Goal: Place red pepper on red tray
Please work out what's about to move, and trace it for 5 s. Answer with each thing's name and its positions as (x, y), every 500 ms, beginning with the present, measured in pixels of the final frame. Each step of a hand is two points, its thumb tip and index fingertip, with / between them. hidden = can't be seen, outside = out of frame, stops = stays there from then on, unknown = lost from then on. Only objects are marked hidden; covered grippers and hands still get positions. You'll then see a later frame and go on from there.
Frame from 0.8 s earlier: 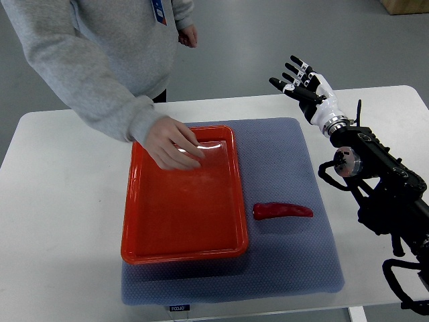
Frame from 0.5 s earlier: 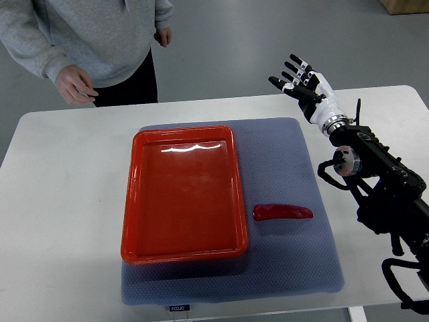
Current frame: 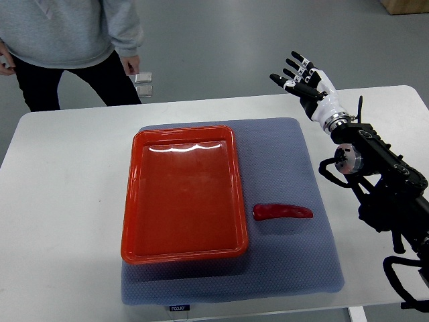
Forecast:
white and black robot hand: (285, 85)/(271, 76) (285, 85)/(271, 75) (280, 84)/(266, 74) (276, 120)/(254, 91) (277, 156)/(246, 113) (294, 183)/(253, 147) (301, 203)/(264, 168) (302, 222)/(269, 186) (281, 230)/(253, 195) (276, 229)/(250, 198) (279, 223)/(257, 201)

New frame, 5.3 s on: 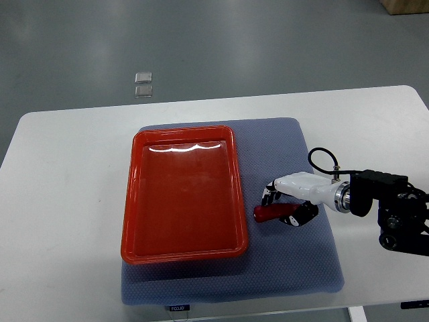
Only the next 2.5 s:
red pepper: (283, 211) (282, 196) (217, 162) (199, 175) (186, 187) (186, 187)
white and black robot hand: (281, 219)/(263, 205) (281, 204)/(265, 191) (219, 171)/(202, 157) (201, 185)/(179, 165) (190, 192)/(166, 164) (201, 161)/(189, 122)

